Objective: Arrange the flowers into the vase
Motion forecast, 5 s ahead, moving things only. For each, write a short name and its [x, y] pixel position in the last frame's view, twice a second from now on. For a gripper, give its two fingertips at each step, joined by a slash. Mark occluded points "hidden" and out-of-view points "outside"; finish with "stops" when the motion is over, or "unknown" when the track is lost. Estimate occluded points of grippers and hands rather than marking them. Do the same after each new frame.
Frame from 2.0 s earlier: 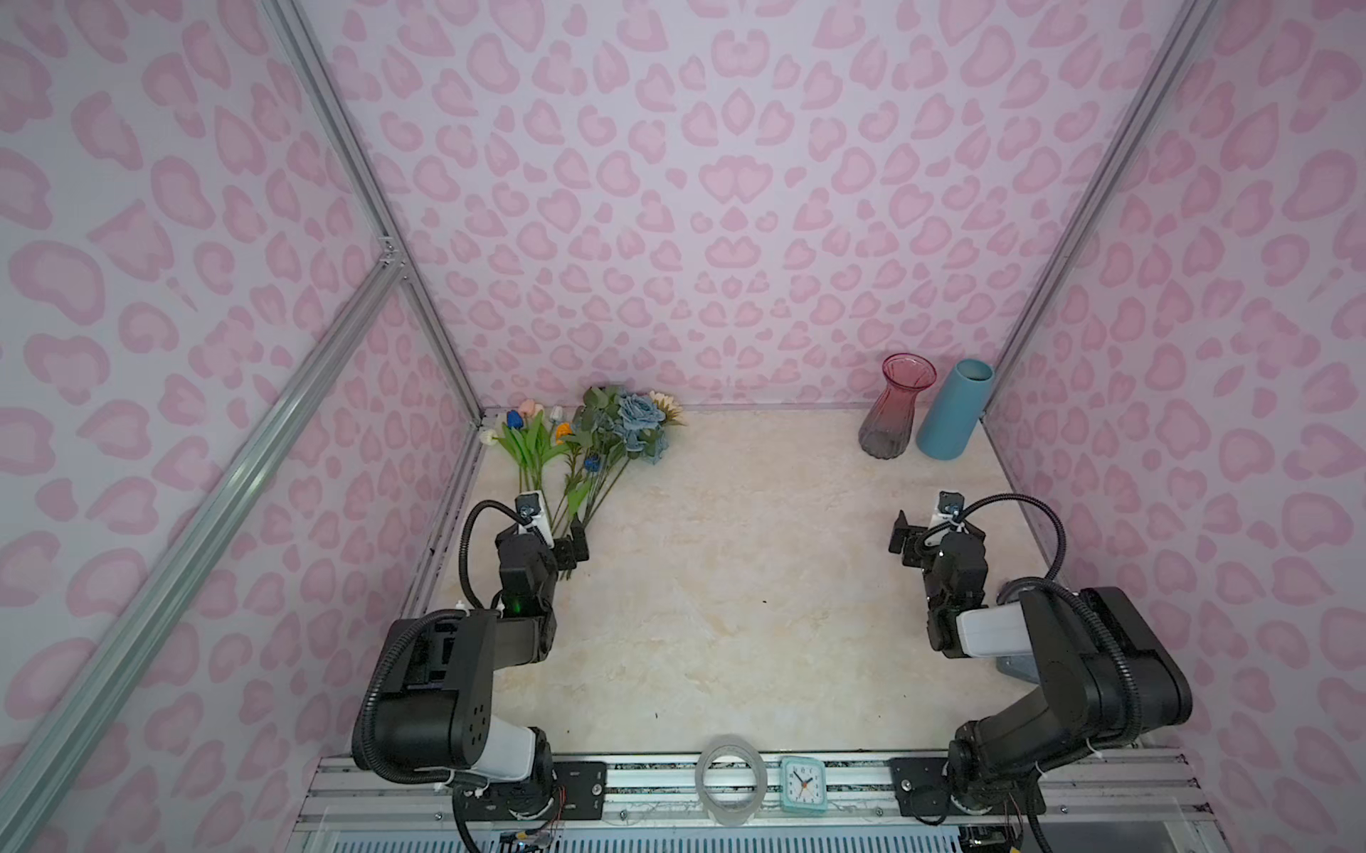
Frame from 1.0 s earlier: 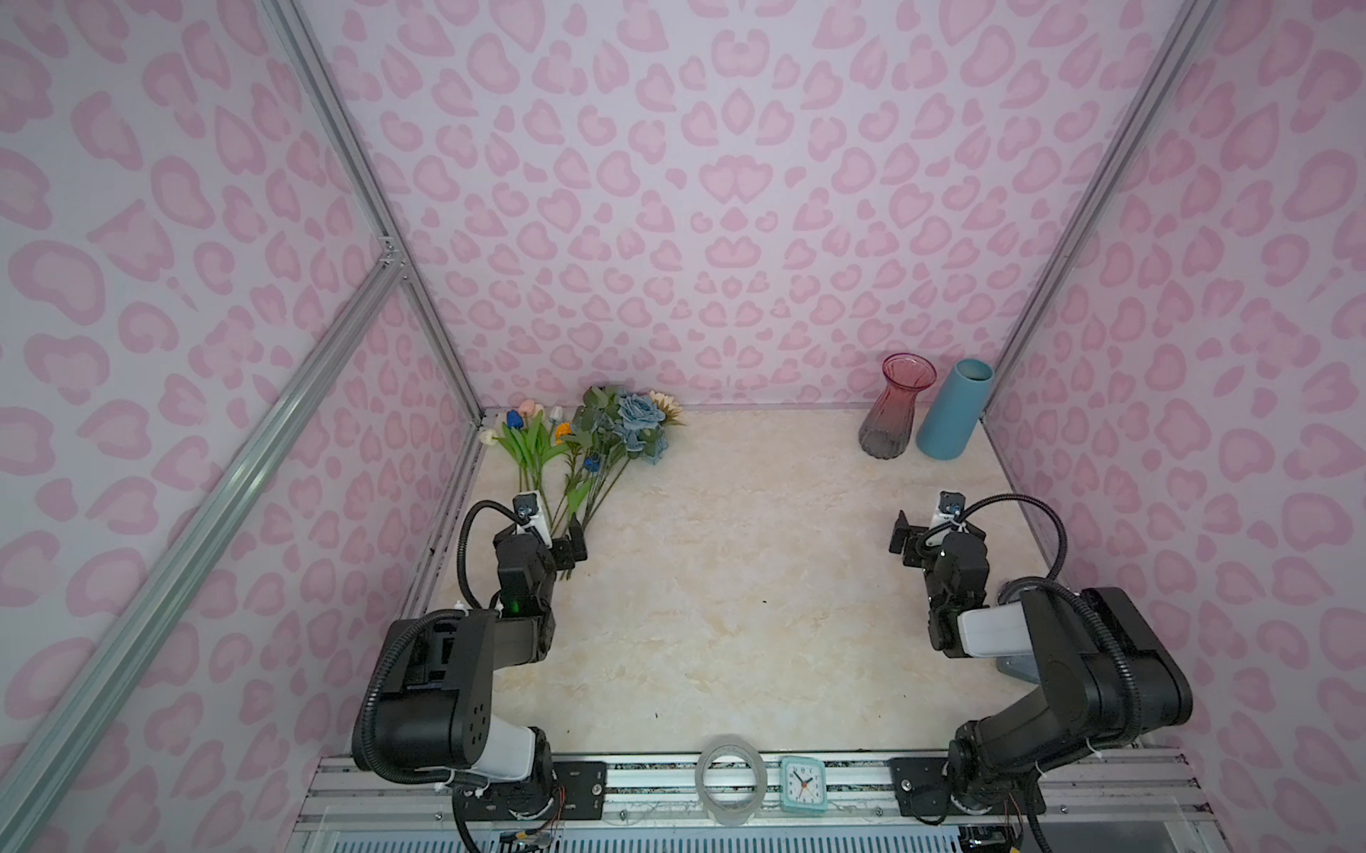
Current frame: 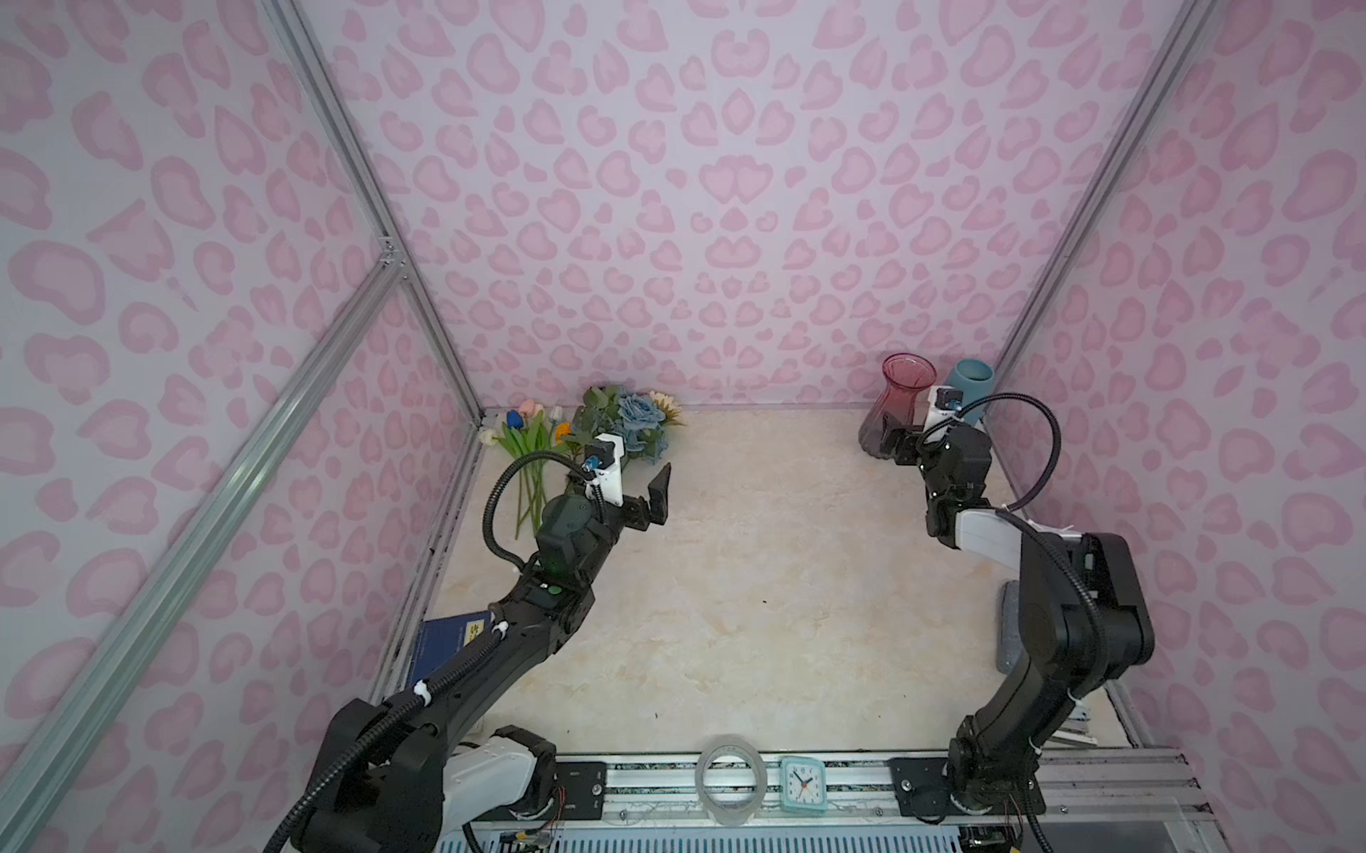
red glass vase: [896, 405] [896, 405] [896, 405] [893, 399] [892, 401] [888, 409] [812, 457] [749, 508] [748, 541] stops
robot's left gripper: [612, 453]/[667, 466] [614, 465]/[668, 480] [614, 466]/[668, 482] [609, 472]/[664, 489] [604, 478]/[659, 494] [598, 479]/[654, 492] [573, 491]/[630, 492] [534, 477]/[593, 472] [531, 479]/[585, 469] [532, 479]/[585, 469] [510, 458]/[563, 449]
robot's right gripper: [886, 414]/[937, 415] [877, 397]/[925, 397] [877, 385]/[923, 386] [879, 374]/[921, 374] [880, 375]/[909, 374] [872, 388]/[901, 384] [798, 437]/[824, 426] [725, 499]/[744, 474] [724, 540]/[742, 513] [729, 548]/[761, 505] [766, 553]/[806, 510]

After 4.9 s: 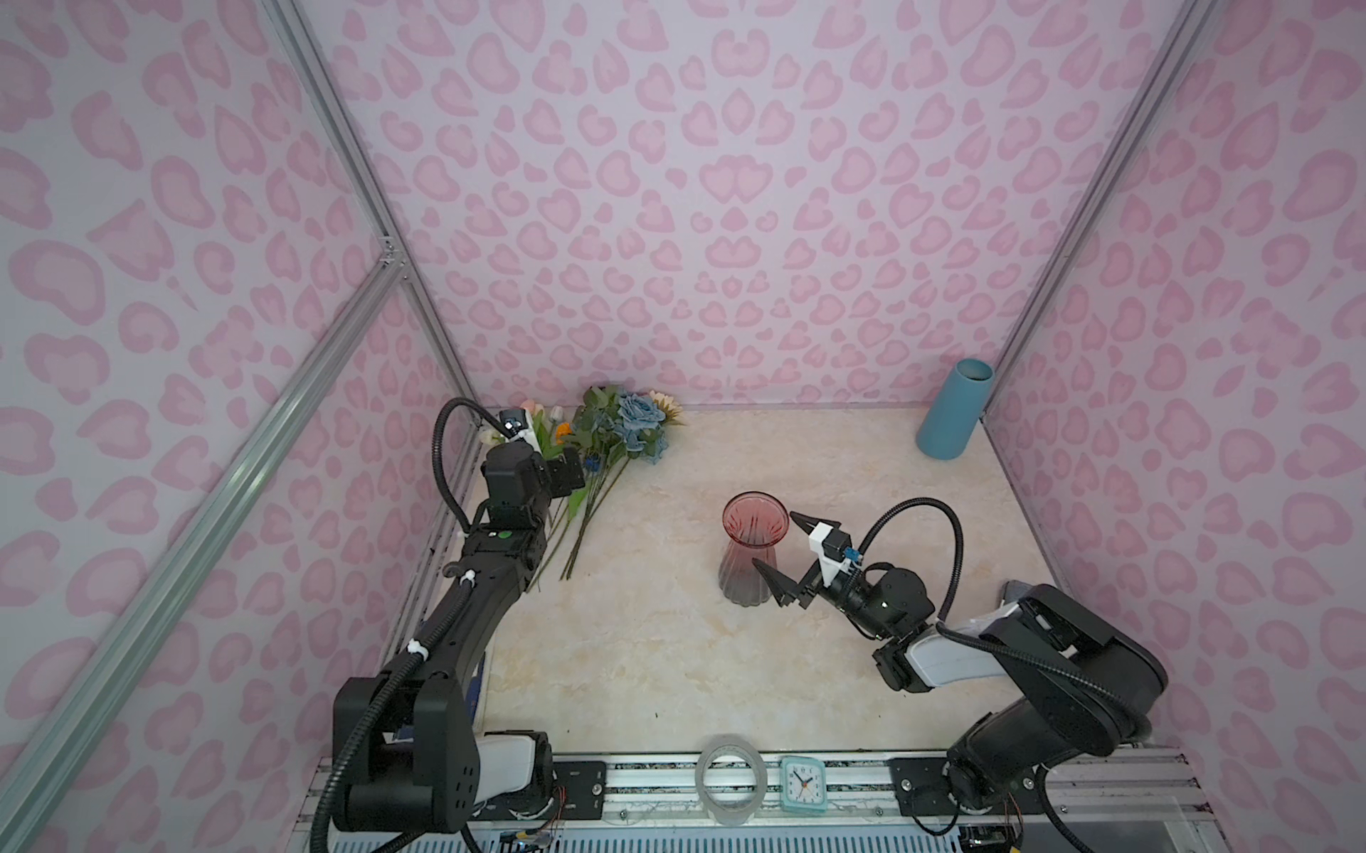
white tulip: hidden hidden [510, 471] [510, 471] [510, 471] [507, 471] [506, 471] [502, 465] [496, 430] [635, 367] [738, 394]
robot's left gripper: [513, 456]/[569, 446] [514, 460]/[545, 454] [506, 477]/[520, 474] [509, 480]/[529, 479] [514, 483]/[525, 483] [518, 487]/[520, 487] [520, 489]/[521, 489] [510, 479]/[511, 479] [518, 454]/[520, 453] [643, 408]/[646, 408] [734, 450]/[735, 452]
robot's right gripper: [755, 558]/[790, 516] [815, 539]/[857, 507] [809, 565]/[846, 529] [774, 605]/[803, 562] [780, 609]/[811, 566] [788, 600]/[823, 562] stops

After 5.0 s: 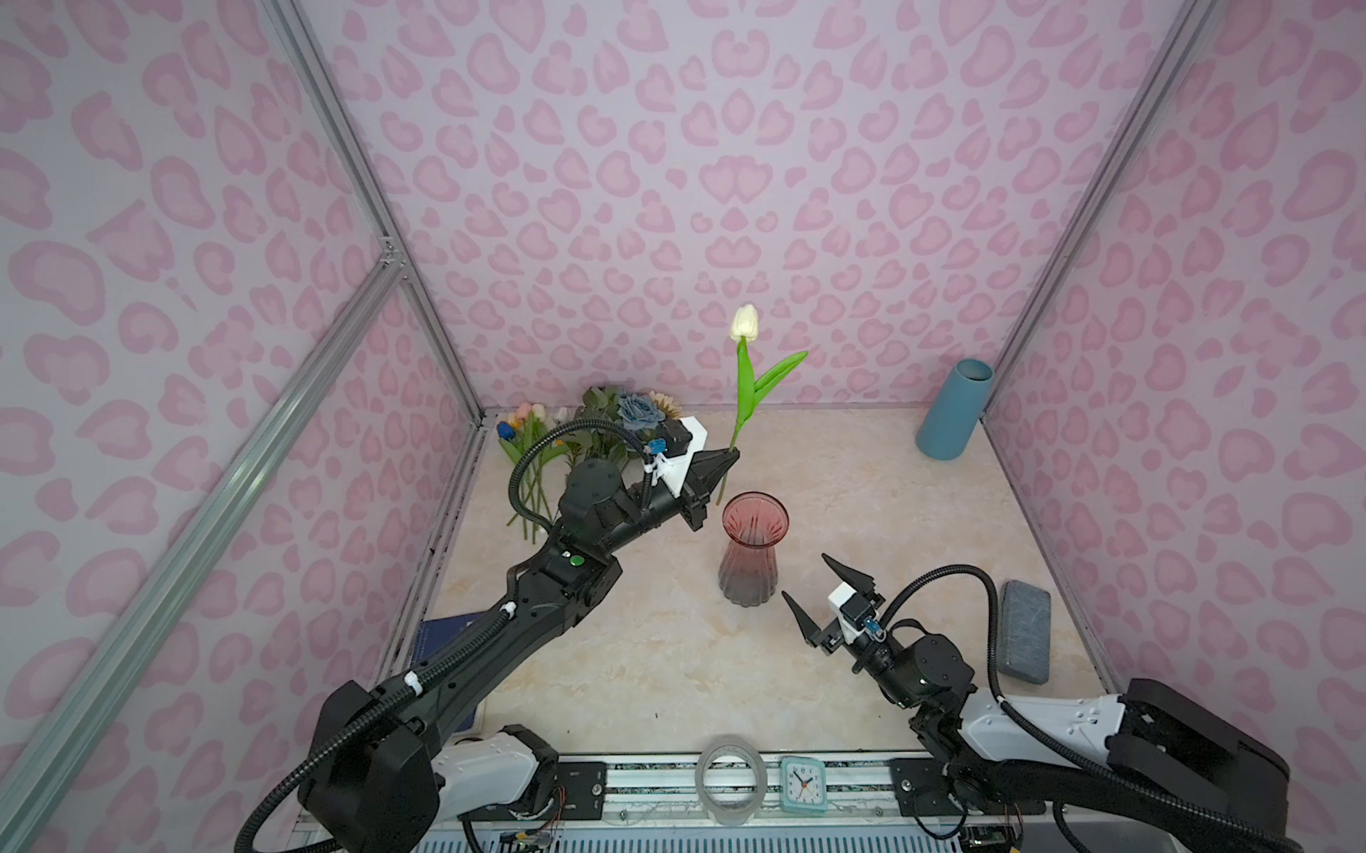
white tulip: [745, 397] [770, 416] [779, 435] [775, 439] [769, 446] [760, 488] [758, 508] stops
robot's left gripper: [737, 451]/[738, 453] [764, 468]/[765, 470] [775, 479]/[776, 480] [765, 479]/[774, 489] [754, 481]/[770, 499] [745, 478]/[768, 502] [731, 476]/[758, 505] [643, 457]/[681, 478] [501, 452]/[540, 446] [498, 484]/[511, 482] [504, 485]/[521, 483]
robot's right gripper: [784, 591]/[821, 557] [787, 589]/[826, 554] [789, 589]/[828, 554] [788, 590]/[826, 556] [787, 591]/[826, 556] [787, 591]/[826, 556] [787, 591]/[826, 556] [772, 595]/[817, 546] [740, 592]/[766, 549] [759, 597]/[788, 557] [758, 600]/[788, 558]

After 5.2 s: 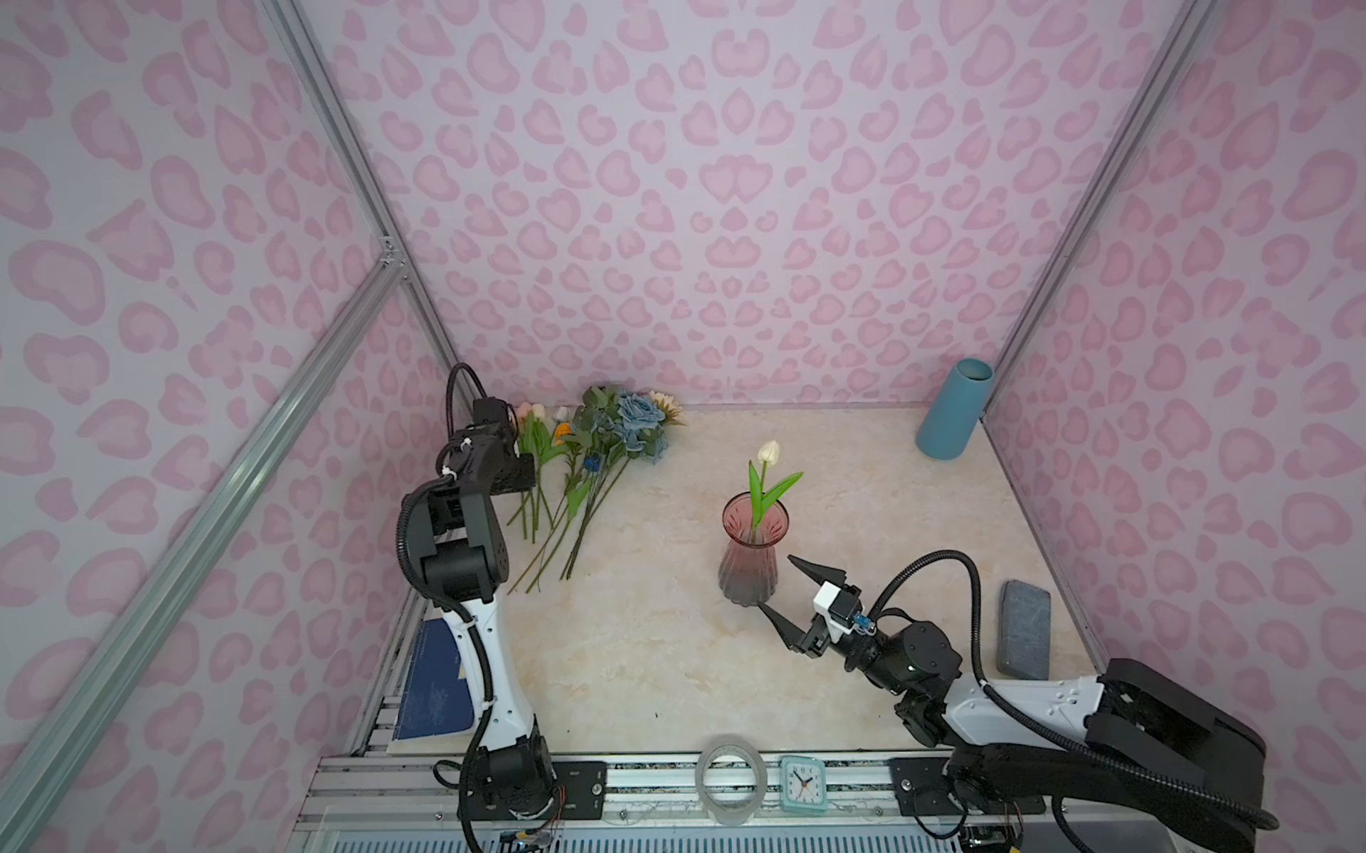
yellow tulip: [523, 469] [521, 469] [515, 467] [511, 464] [510, 431] [549, 393] [644, 378] [718, 392] [731, 414] [744, 435] [746, 461]
robot's left gripper: [507, 487]/[524, 485] [514, 493]/[525, 492] [518, 491]/[520, 491] [513, 488]/[515, 488] [512, 463]/[514, 463] [541, 440]/[543, 440] [677, 446]/[679, 448] [739, 455]/[741, 457] [763, 476]/[764, 477] [749, 495]/[750, 496] [743, 499]/[745, 500]
robot's right gripper: [759, 601]/[788, 559] [764, 599]/[795, 557] [767, 597]/[799, 555] [770, 596]/[803, 555] [775, 592]/[808, 552] [775, 590]/[808, 554] [779, 587]/[814, 553] stops

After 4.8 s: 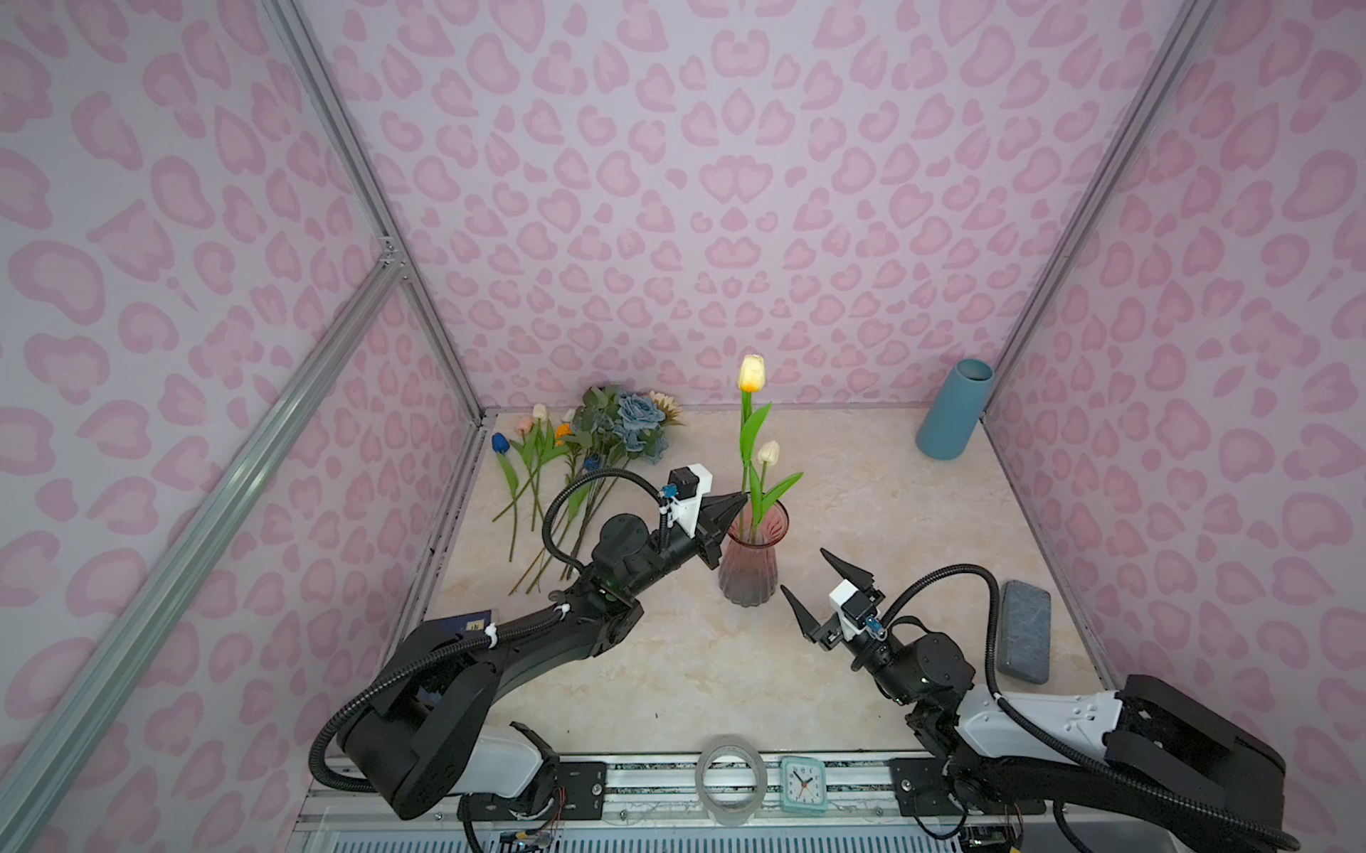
yellow tulip: [751, 448] [739, 480] [738, 505] [738, 516] stops
robot's left gripper: [744, 496]/[746, 497] [741, 504]/[745, 508] [735, 505]/[744, 515] [722, 502]/[736, 517] [643, 499]/[665, 512] [523, 478]/[553, 473] [499, 479]/[521, 475] [508, 505]/[522, 504] stops

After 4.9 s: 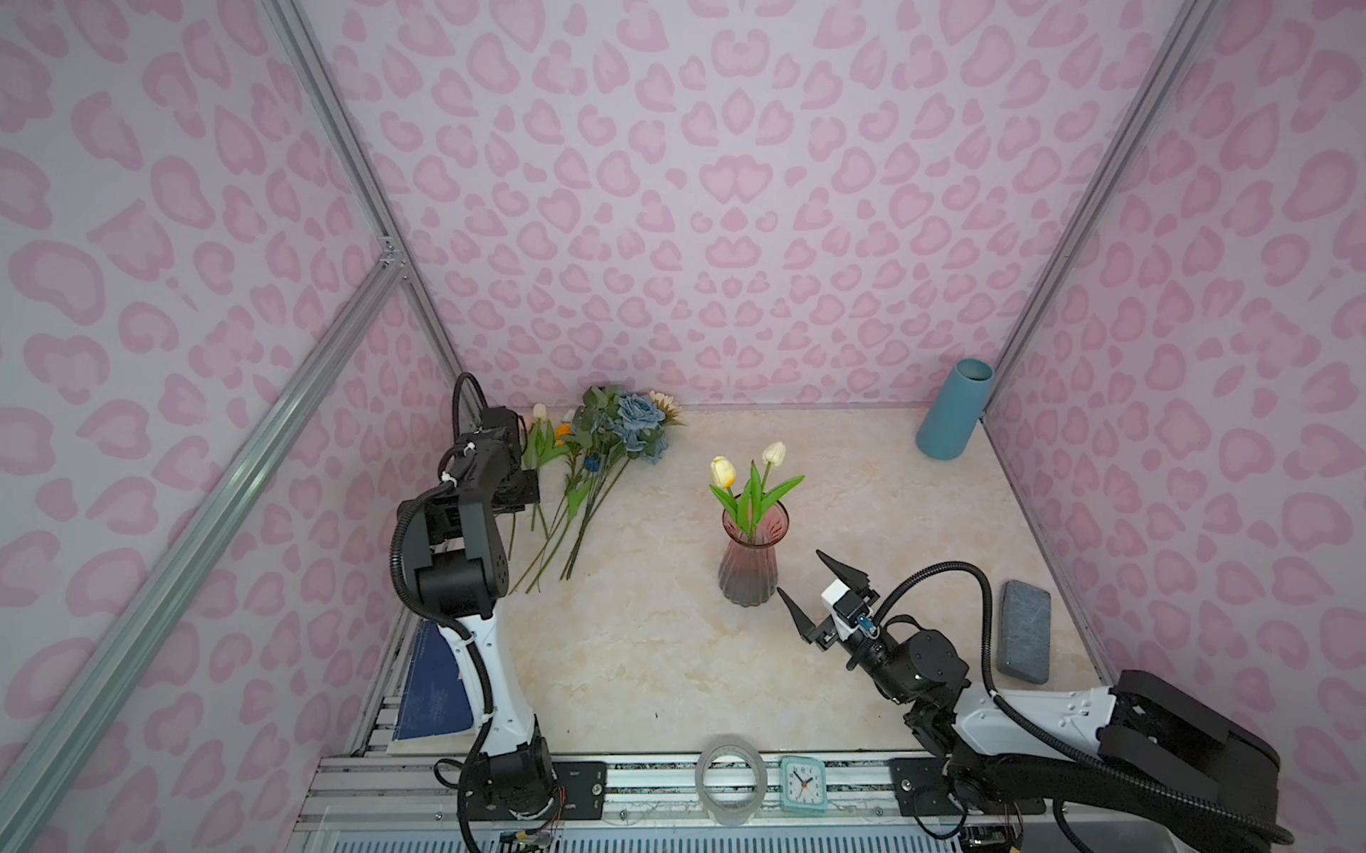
blue tulip: [510, 486] [522, 453] [560, 414] [633, 398] [701, 417] [760, 428] [789, 438] [792, 447] [793, 454] [798, 460] [799, 472]
robot's left gripper: [515, 509]/[516, 508] [522, 491]/[523, 491] [578, 454]/[579, 454] [657, 453]/[659, 454] [707, 485]/[708, 486] [766, 495]/[767, 496] [784, 494]/[785, 495] [782, 495]/[783, 497] [782, 504]/[783, 505] [778, 507]/[783, 513] [773, 513]/[779, 521]

